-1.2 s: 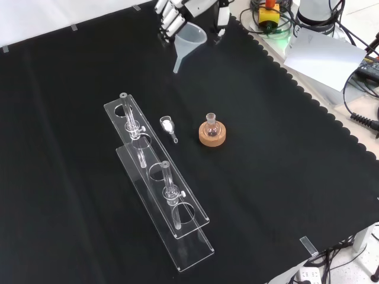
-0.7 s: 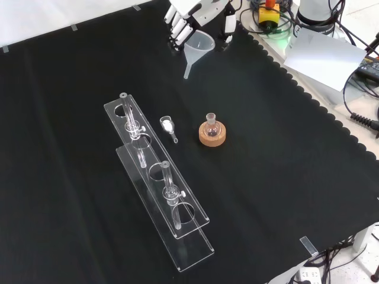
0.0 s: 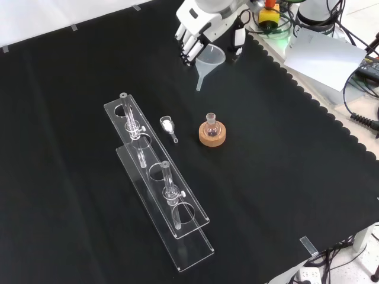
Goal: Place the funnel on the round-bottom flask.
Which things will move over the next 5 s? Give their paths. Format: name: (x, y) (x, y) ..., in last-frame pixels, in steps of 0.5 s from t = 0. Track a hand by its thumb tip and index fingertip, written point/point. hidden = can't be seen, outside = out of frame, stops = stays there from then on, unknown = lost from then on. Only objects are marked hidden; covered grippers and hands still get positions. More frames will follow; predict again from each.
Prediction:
translucent plastic funnel: (208, 63) (220, 80) (225, 85) (223, 89) (220, 90) (217, 91) (215, 93) (215, 95) (215, 97) (217, 99) (217, 101)
white five-fingered robot hand: (230, 54)/(189, 65) (239, 73)/(202, 86) (244, 78)/(207, 92) (242, 83)/(205, 96) (238, 84)/(201, 97) (235, 84)/(199, 98) (233, 86)/(197, 100) (233, 87)/(197, 102) (232, 88)/(197, 104) (234, 91)/(199, 107) (234, 92)/(199, 109)

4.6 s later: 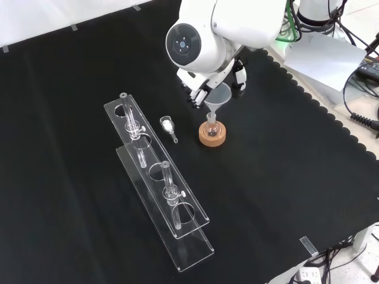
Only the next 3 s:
white five-fingered robot hand: (234, 91)/(199, 107) (234, 93)/(199, 109) (235, 94)/(198, 111) (235, 94)/(194, 112) (240, 95)/(192, 109) (244, 91)/(191, 103) (239, 77)/(185, 86)

